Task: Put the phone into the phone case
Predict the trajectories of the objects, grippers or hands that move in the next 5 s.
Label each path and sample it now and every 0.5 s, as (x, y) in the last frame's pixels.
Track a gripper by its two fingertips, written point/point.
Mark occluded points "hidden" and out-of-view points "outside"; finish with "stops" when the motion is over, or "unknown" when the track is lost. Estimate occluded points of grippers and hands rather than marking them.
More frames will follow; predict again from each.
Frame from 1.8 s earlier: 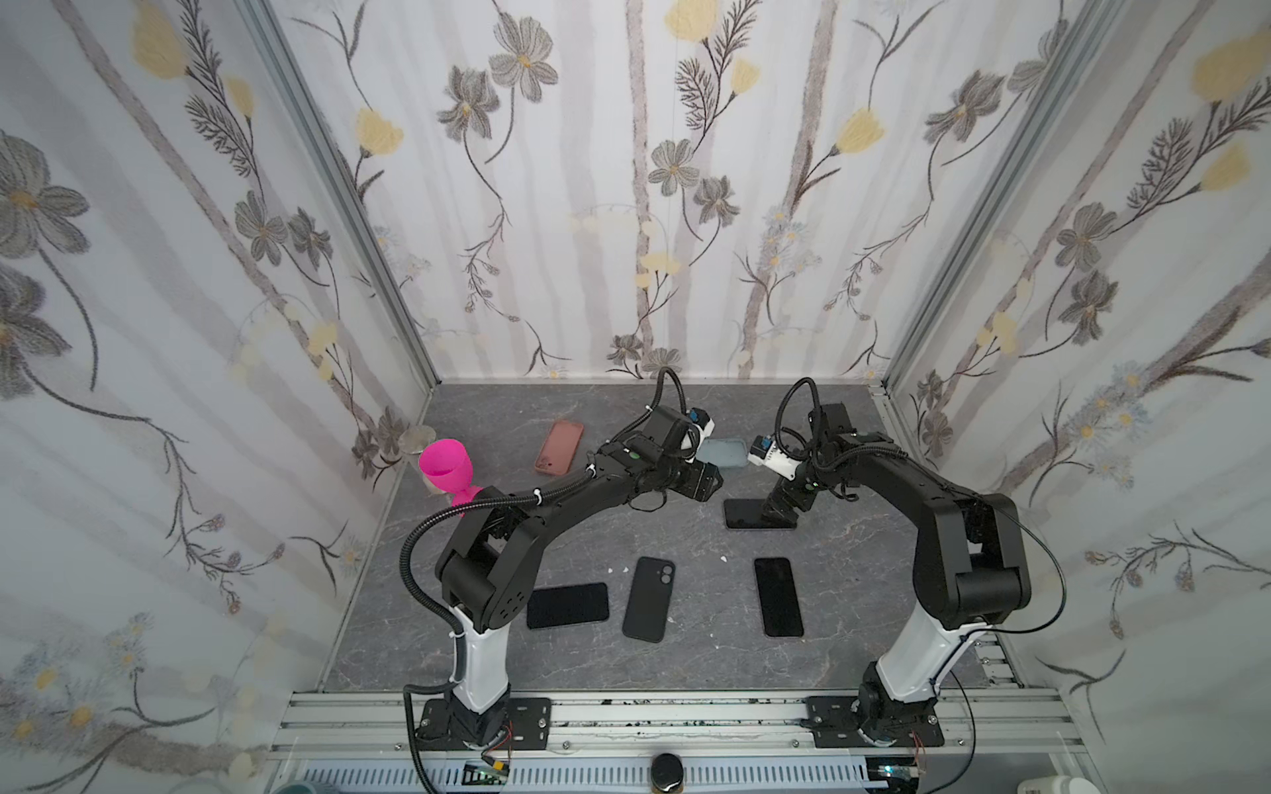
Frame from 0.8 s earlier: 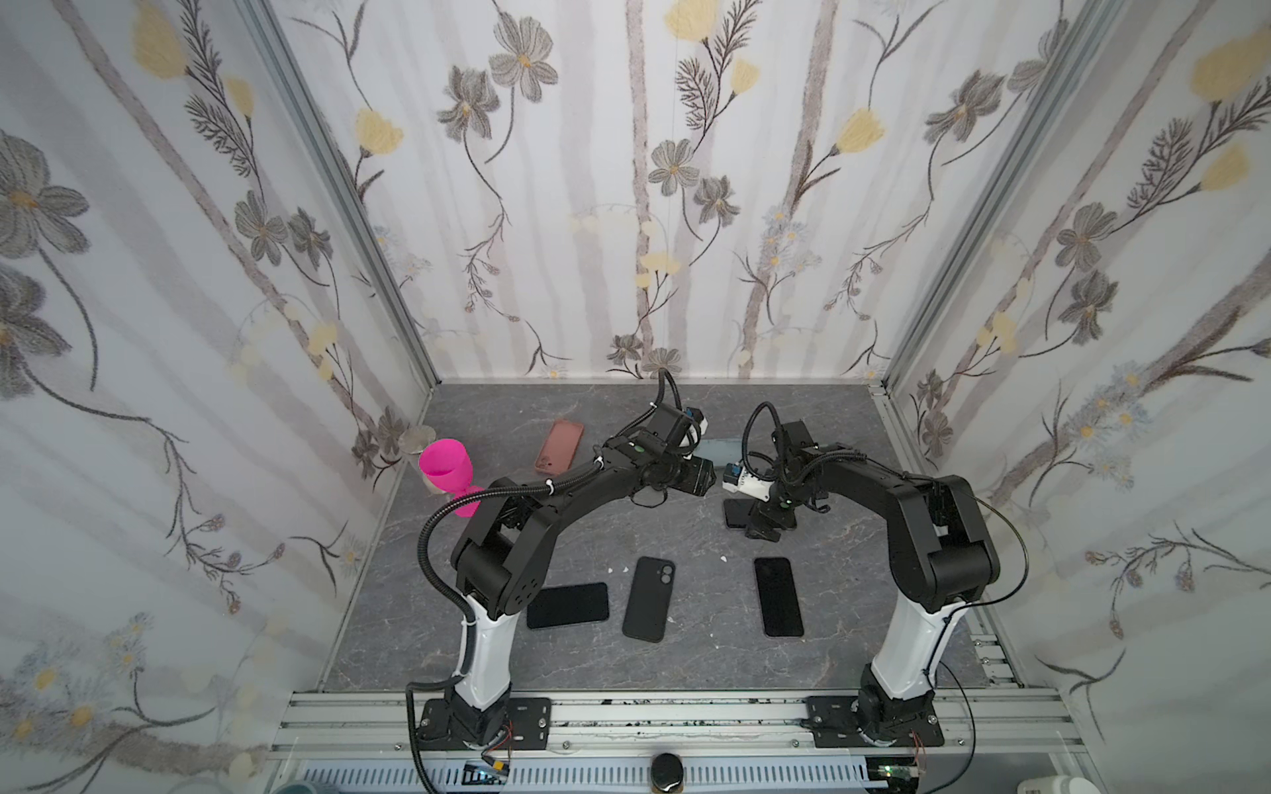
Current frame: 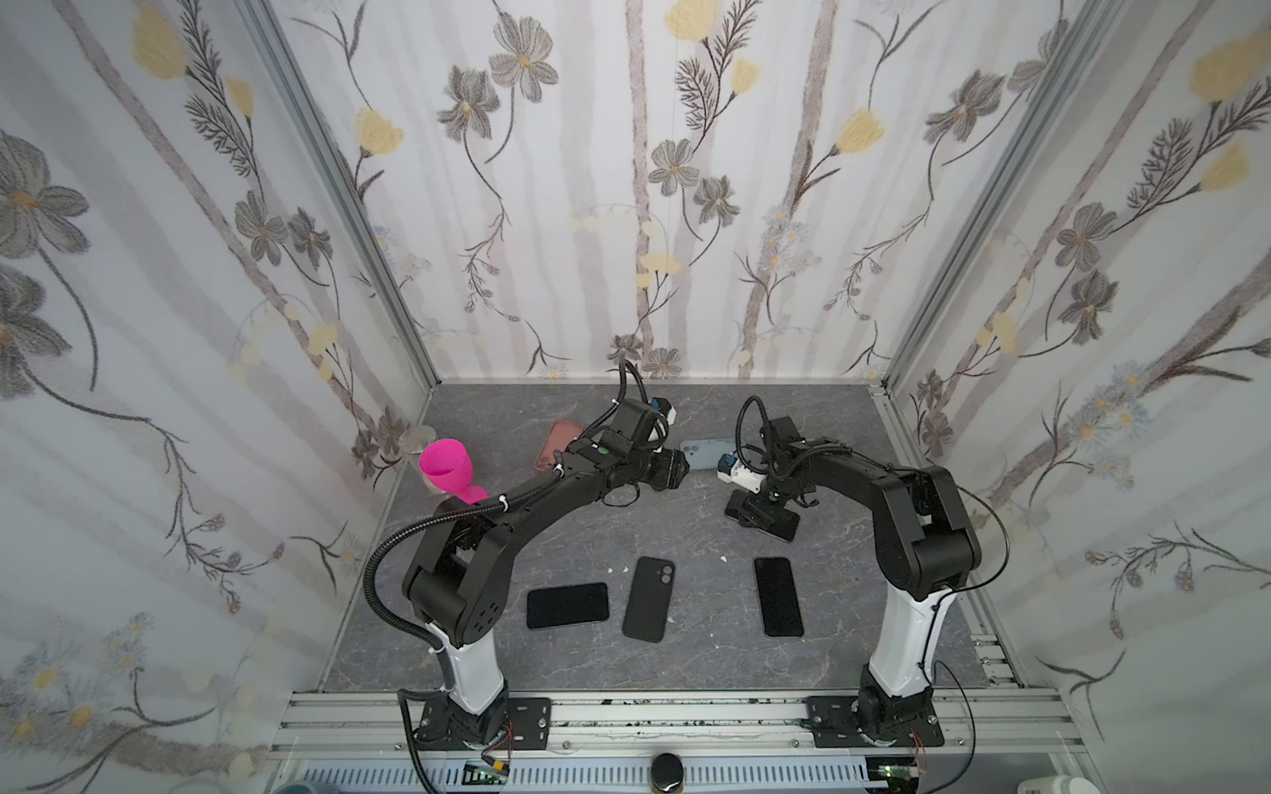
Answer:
black phone with reddish rim: (763, 516) (768, 520) (772, 506) (757, 489) (744, 487) (738, 484) (717, 453) (679, 388) (664, 356) (669, 371) (690, 374)
robot's left gripper: (661, 462)/(688, 469) (657, 466)/(683, 472) (662, 469)/(687, 472) (685, 472)/(708, 473) (703, 478)/(715, 477) (711, 479)/(712, 479) (693, 454)/(694, 454) (646, 398)/(647, 398) (623, 381)/(623, 381) (620, 394)/(620, 395) (586, 395)/(599, 407)
robot's right gripper: (744, 525)/(759, 502) (747, 519)/(763, 504) (751, 508)/(770, 490) (739, 484)/(757, 463) (722, 491)/(737, 466) (719, 489)/(734, 464) (712, 460)/(745, 420) (740, 391)/(769, 369) (721, 374)/(723, 365) (703, 380)/(703, 379) (724, 379)/(724, 378)

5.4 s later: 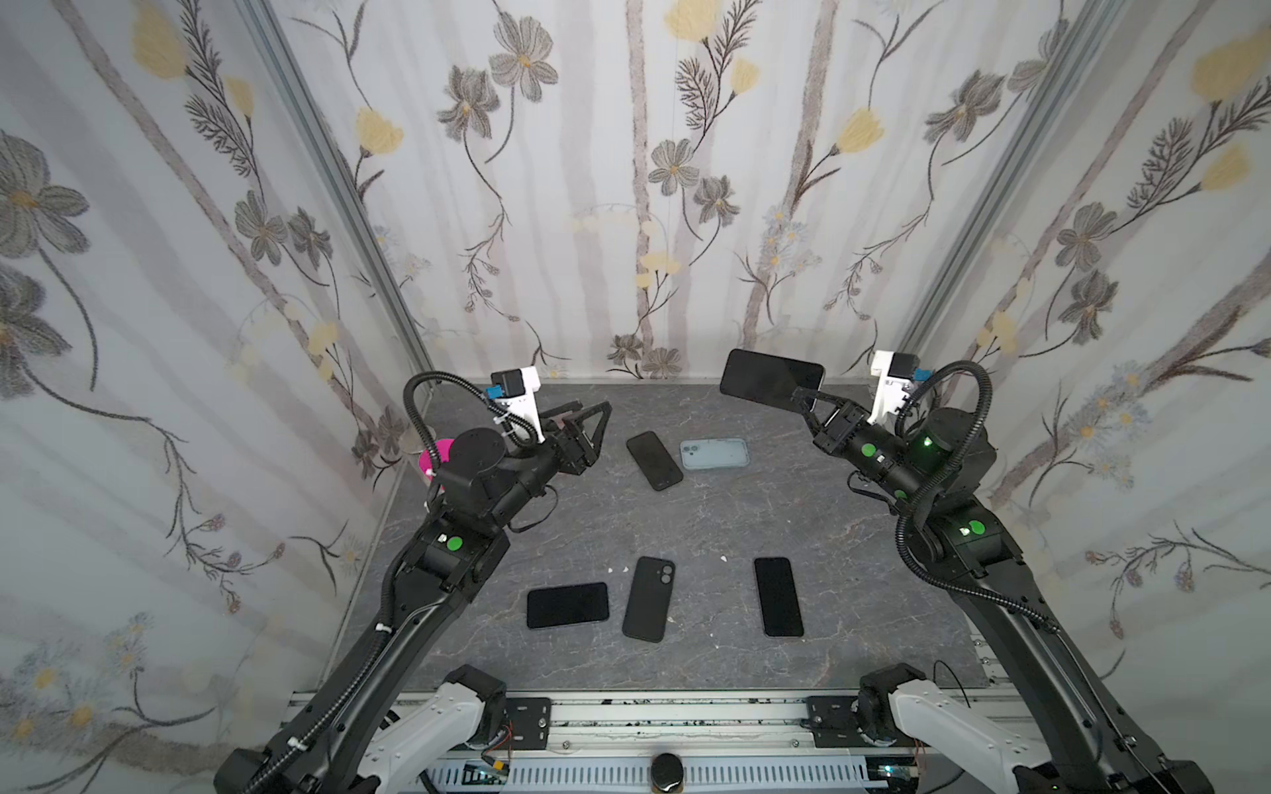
black phone with reddish rim: (773, 379) (798, 386) (805, 390) (807, 394) (812, 397) (809, 400) (804, 405) (799, 424) (787, 444) (746, 485) (729, 509)
light blue phone case: (713, 455) (713, 455) (713, 455) (713, 455) (713, 455) (715, 456) (725, 473) (724, 506) (715, 519) stops
robot's left gripper: (581, 405)/(607, 405) (653, 404)/(677, 403) (684, 405)/(708, 405) (711, 420)/(734, 424) (718, 445)/(739, 449) (718, 461)/(738, 466) (724, 492)/(738, 499) (721, 533)/(736, 540) (699, 521)/(716, 527) (667, 539)/(683, 539) (675, 530)/(690, 529)
robot's right gripper: (795, 392)/(796, 392) (831, 400)/(833, 400) (819, 403)/(821, 403) (828, 400)/(830, 401) (832, 407)/(833, 407) (830, 409)/(831, 409) (826, 412)/(828, 412) (819, 431)/(821, 432) (809, 445)/(811, 446) (766, 478)/(767, 478) (745, 505)/(746, 505)

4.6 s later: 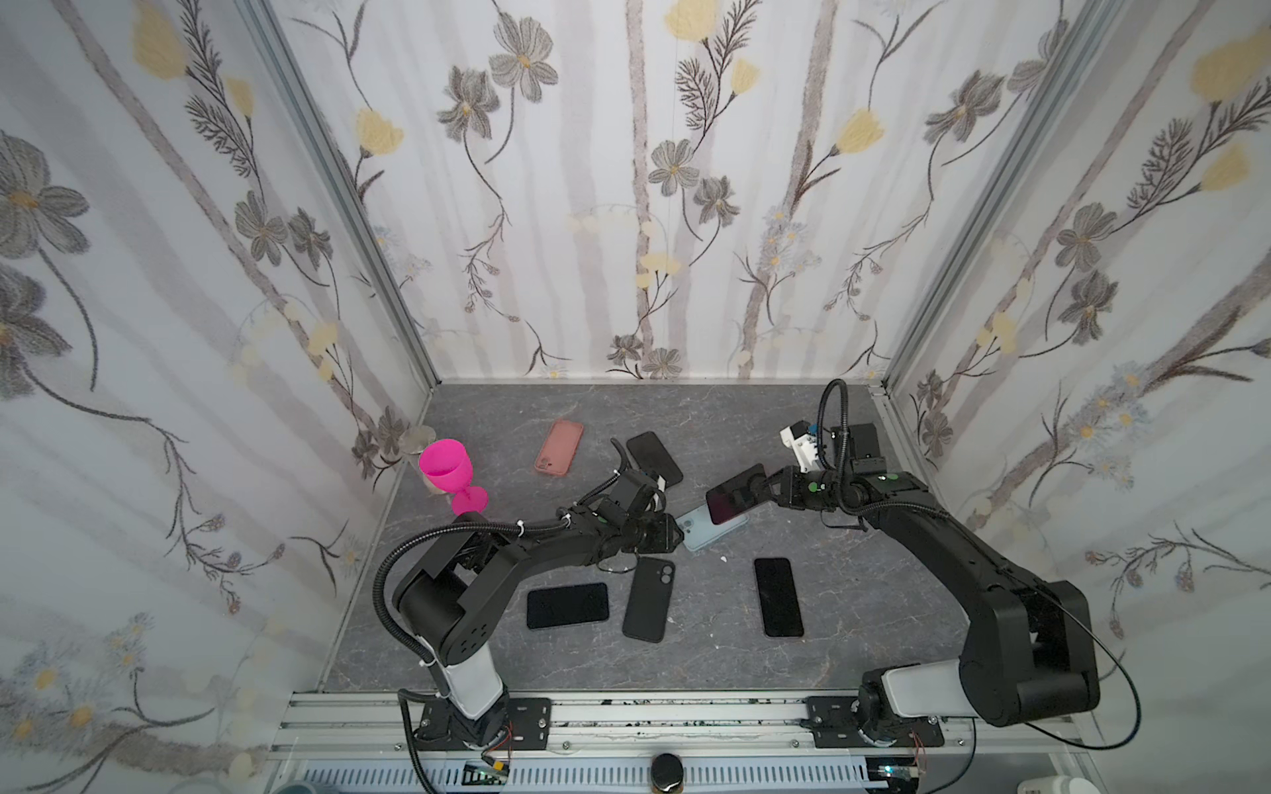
black phone with reddish rim: (737, 494) (727, 512) (731, 516) (727, 518) (725, 520) (725, 522) stops
robot's left gripper: (666, 537)/(682, 536) (676, 530)/(691, 528) (691, 510)/(706, 508) (680, 523)/(695, 520) (680, 528)/(695, 525) (689, 526)/(704, 522) (686, 528)/(701, 524) stops
robot's right gripper: (757, 488)/(759, 488) (745, 506)/(746, 506) (749, 513)/(750, 513) (748, 517)/(749, 518) (745, 520)/(747, 521) (744, 526)/(745, 527) (743, 528)/(744, 529) (749, 532)/(760, 540) (761, 538)/(769, 542) (757, 549)/(758, 549) (754, 542)/(755, 542)

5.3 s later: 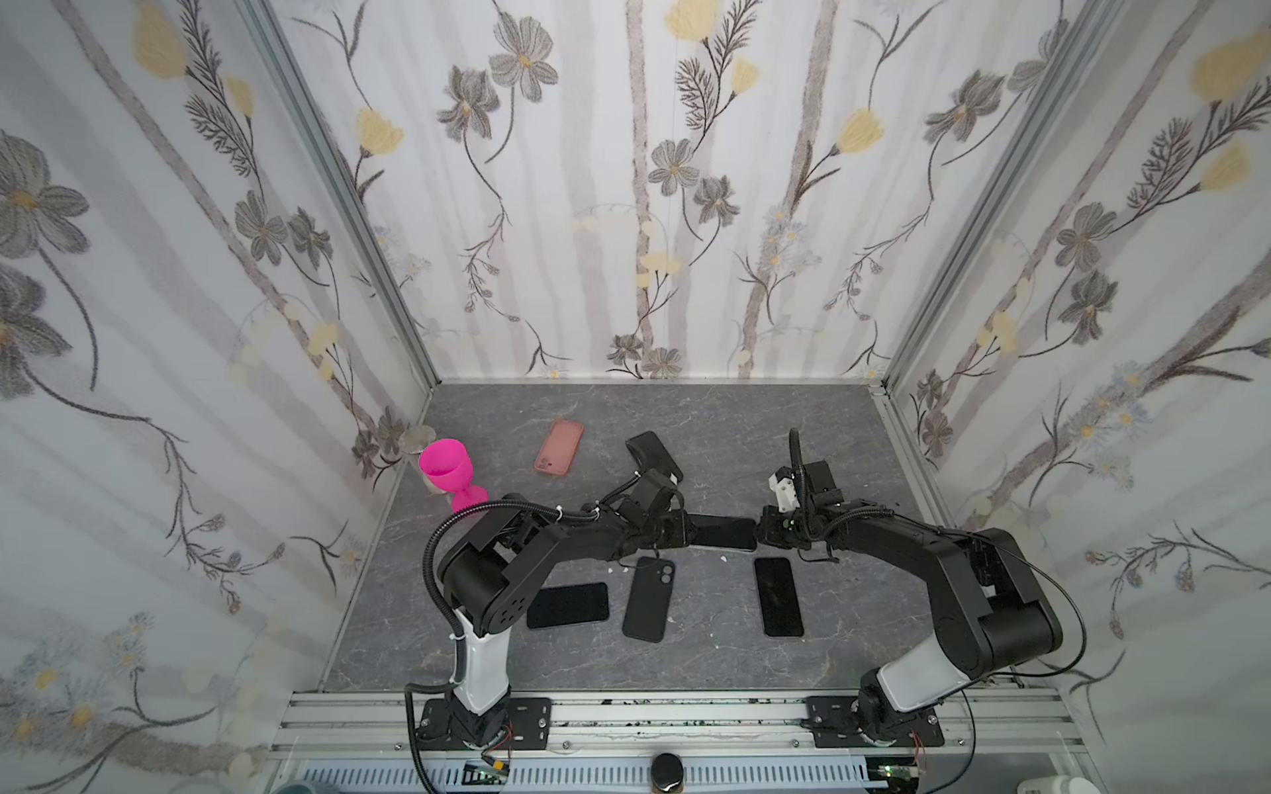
robot's right gripper: (754, 540)/(755, 540) (754, 537)/(757, 538) (757, 554)/(759, 555) (755, 535)/(760, 535) (752, 544)/(757, 545) (752, 547)/(757, 548) (755, 517)/(763, 517) (757, 517)/(763, 517) (750, 523)/(755, 523) (749, 526)/(754, 526) (737, 504)/(747, 503)

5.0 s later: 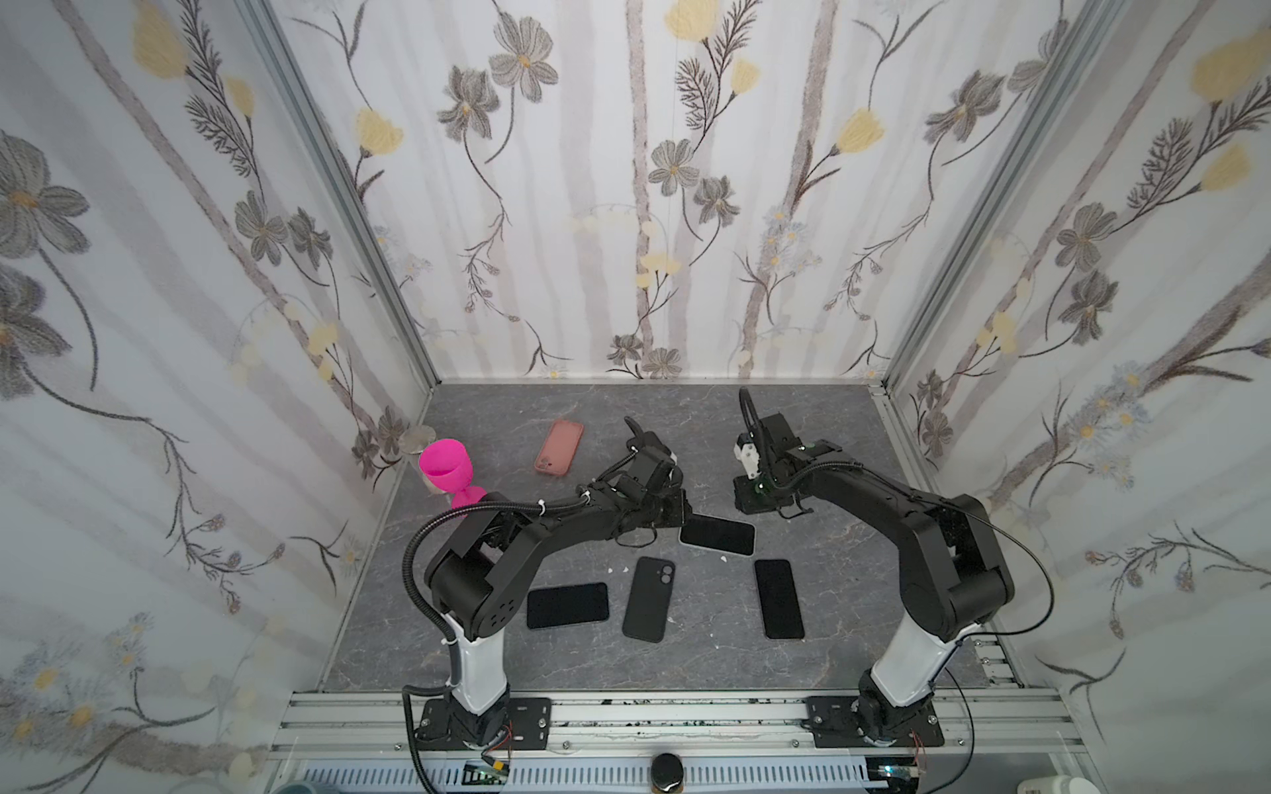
black phone with reddish rim: (717, 534) (717, 534) (717, 534) (717, 534) (715, 534) (726, 510) (740, 480) (743, 451) stops
light blue phone case: (717, 536) (717, 536) (717, 536) (717, 536) (715, 536) (726, 512) (740, 482) (743, 453) stops
robot's left gripper: (682, 511)/(691, 510) (655, 441)/(679, 450) (601, 478)/(643, 515) (613, 492)/(646, 536) (616, 495)/(648, 540) (617, 497)/(648, 543) (617, 497)/(648, 543) (617, 495)/(648, 541) (615, 493)/(647, 538) (614, 492)/(647, 537) (614, 483)/(650, 526)
robot's right gripper: (736, 504)/(747, 503) (725, 478)/(763, 442) (724, 554)/(738, 506) (718, 562)/(729, 519) (713, 552)/(723, 521) (713, 548)/(723, 520) (740, 501)/(763, 484) (730, 454)/(755, 445) (724, 447)/(751, 438) (721, 446)/(754, 437) (731, 430)/(765, 427)

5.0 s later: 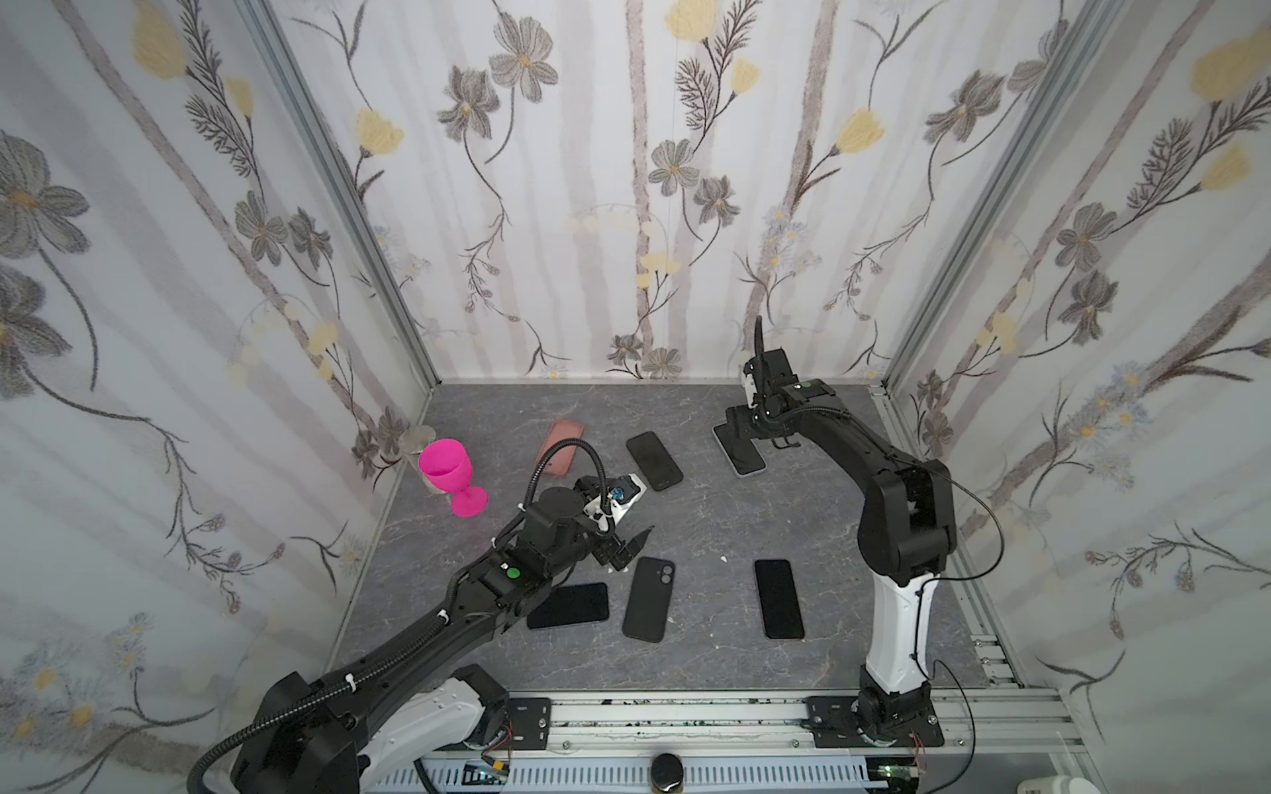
black phone: (778, 597) (778, 597) (778, 597) (778, 597) (775, 591) (768, 582) (757, 569) (747, 556) (731, 541) (717, 527) (709, 513)
robot's left gripper: (614, 483)/(650, 526) (619, 488)/(656, 524) (618, 499)/(657, 529) (617, 494)/(657, 523) (615, 491)/(656, 520) (626, 484)/(668, 507) (648, 479)/(690, 495) (667, 490)/(697, 494) (687, 498)/(710, 497) (701, 505)/(707, 504) (701, 493)/(702, 493)
robot's right gripper: (731, 430)/(765, 427) (738, 531)/(778, 531) (765, 607)/(811, 614) (762, 615)/(804, 621) (767, 612)/(799, 615) (752, 601)/(783, 600) (742, 597)/(772, 593) (737, 577)/(767, 572) (719, 561)/(747, 550) (710, 558)/(738, 546) (705, 543)/(747, 527)

